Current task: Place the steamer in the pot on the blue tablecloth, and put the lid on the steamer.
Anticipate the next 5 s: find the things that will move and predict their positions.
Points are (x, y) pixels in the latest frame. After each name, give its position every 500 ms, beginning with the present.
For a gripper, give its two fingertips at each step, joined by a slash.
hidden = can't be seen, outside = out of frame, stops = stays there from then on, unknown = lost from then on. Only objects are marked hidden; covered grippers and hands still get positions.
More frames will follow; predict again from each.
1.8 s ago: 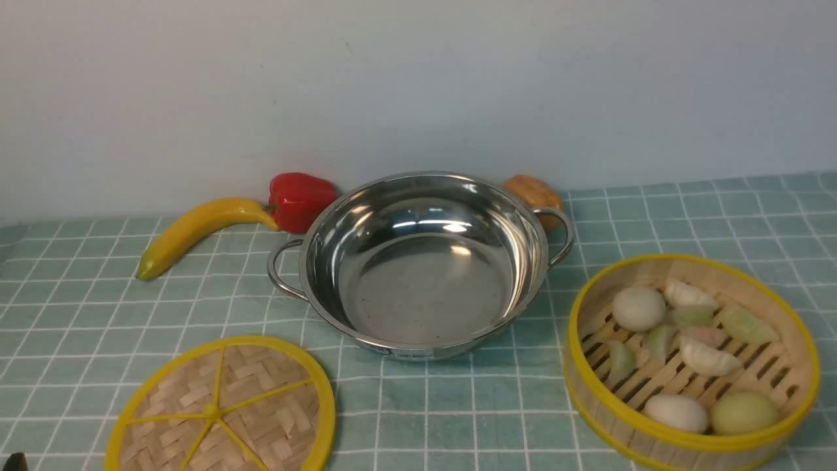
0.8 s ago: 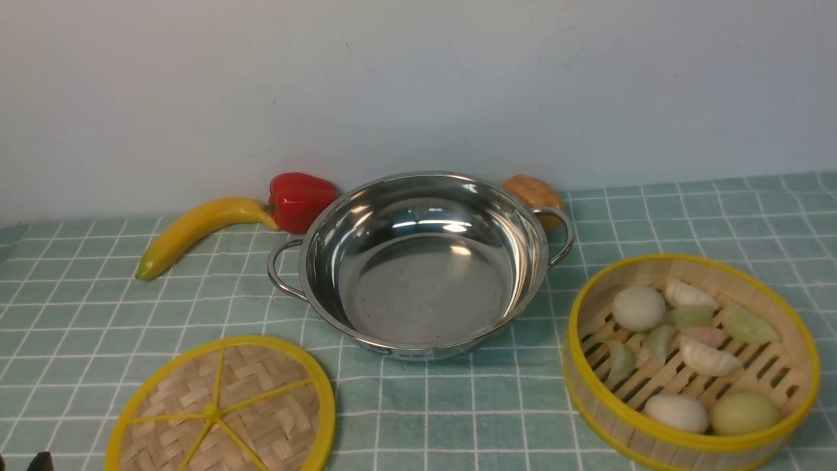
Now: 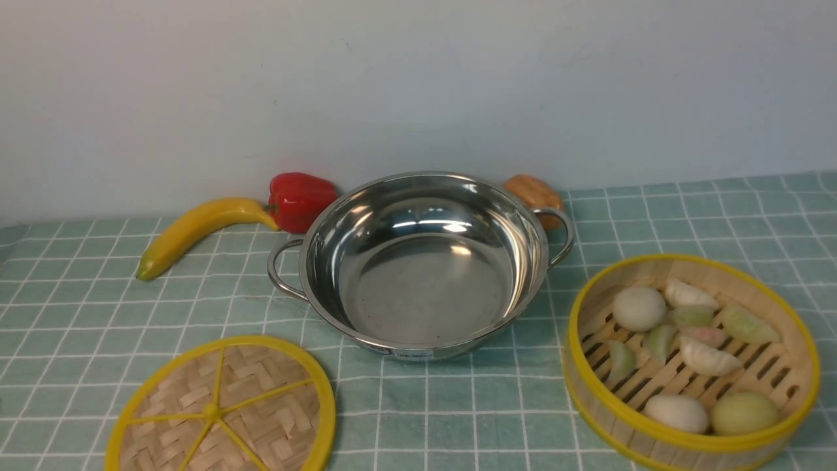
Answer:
bamboo steamer with buns and dumplings: (692, 364) (692, 364) (692, 364) (692, 364) (692, 364) (709, 335) (710, 271) (525, 248) (420, 242) (425, 257) (418, 263)
robot's left gripper: outside outside outside/(23, 259) (121, 372)/(154, 369) (127, 369)/(160, 366) (128, 368)/(160, 365) (126, 367)/(159, 365) (125, 367)/(158, 364) (125, 366)/(158, 364) (126, 360)/(159, 358) (132, 359)/(165, 357)
robot's right gripper: outside outside outside outside (811, 362)/outside (825, 391)/(833, 393) outside (542, 140)/(550, 140) (514, 225)/(520, 225) (511, 240)/(517, 240) (488, 242)/(512, 241)

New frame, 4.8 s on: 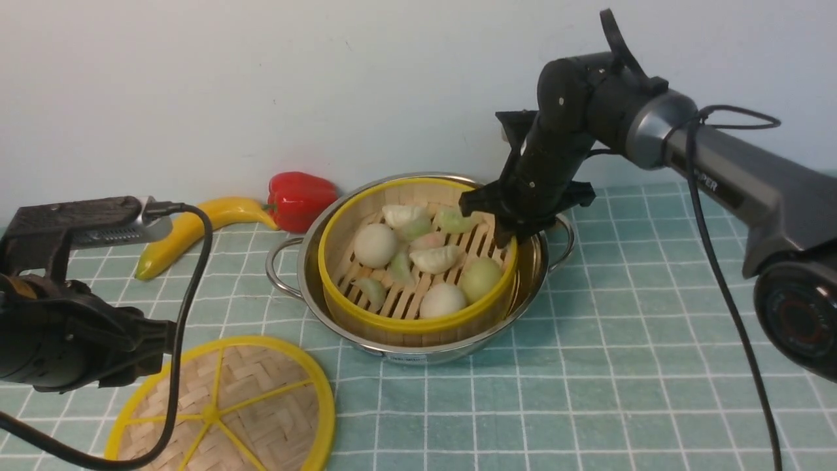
woven steamer lid with yellow rim: (220, 419) (220, 419) (220, 419) (273, 360) (340, 286) (407, 212) (410, 227) (414, 242) (417, 254) stops
robot's left gripper: (126, 360)/(159, 358) (159, 370)/(189, 367) (201, 413)/(228, 409) (183, 405)/(198, 403) (184, 188)/(201, 190) (399, 178)/(412, 181) (410, 204)/(422, 208) (412, 213)/(424, 217) (412, 214)/(424, 218) (403, 210)/(434, 221) (378, 33)/(419, 41)
robot's right gripper: (498, 243)/(510, 243) (482, 194)/(518, 194) outside outside outside outside outside outside outside outside outside

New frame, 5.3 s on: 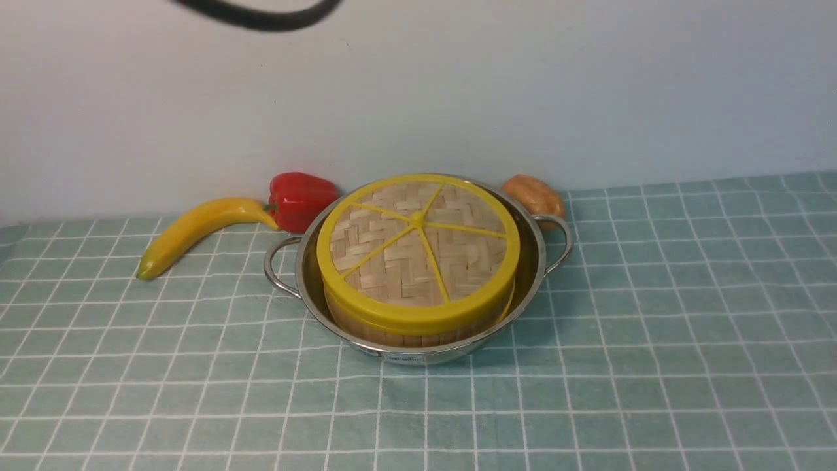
robot's left gripper: outside (220, 90)/(220, 90) (290, 323)/(290, 323) (175, 218)/(178, 218) outside outside/(4, 432) outside/(6, 433) stops

